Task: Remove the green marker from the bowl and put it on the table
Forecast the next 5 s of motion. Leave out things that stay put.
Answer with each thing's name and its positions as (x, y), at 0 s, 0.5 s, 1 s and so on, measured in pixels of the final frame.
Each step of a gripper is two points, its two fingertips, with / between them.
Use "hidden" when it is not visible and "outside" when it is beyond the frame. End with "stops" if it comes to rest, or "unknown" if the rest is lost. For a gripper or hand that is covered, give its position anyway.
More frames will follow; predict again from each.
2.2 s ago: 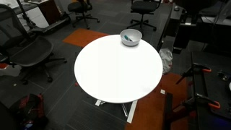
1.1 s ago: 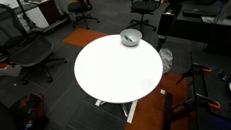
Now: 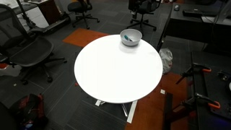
green marker: (129, 39) (129, 39) (129, 39) (129, 39) (129, 39) (129, 39) (129, 39) (129, 39) (129, 39) (129, 39) (128, 34)
gripper: (147, 11)/(135, 18) (145, 13)/(133, 18) (143, 20)/(132, 24) (142, 24)/(131, 27) (139, 28)/(129, 31) (138, 31)/(128, 34) (137, 34)/(128, 37) (137, 36)/(127, 40) (134, 39)/(128, 41) (131, 40)/(129, 41) (129, 36)/(128, 36)

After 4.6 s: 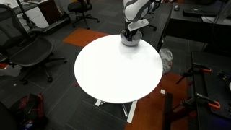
green marker: (129, 39) (127, 32) (128, 24) (131, 28) (134, 41) (134, 50) (133, 60) (134, 68) (134, 74) (133, 78) (132, 79)
gripper: (131, 40)/(129, 41) (129, 34)/(127, 34) (129, 25)/(127, 26) (131, 28)/(130, 29) (134, 41)/(132, 42) (135, 52)/(134, 54) (134, 60)/(132, 62) (133, 68)/(132, 70) (135, 72)/(134, 74) (135, 67)/(130, 73) (134, 56)/(126, 65)

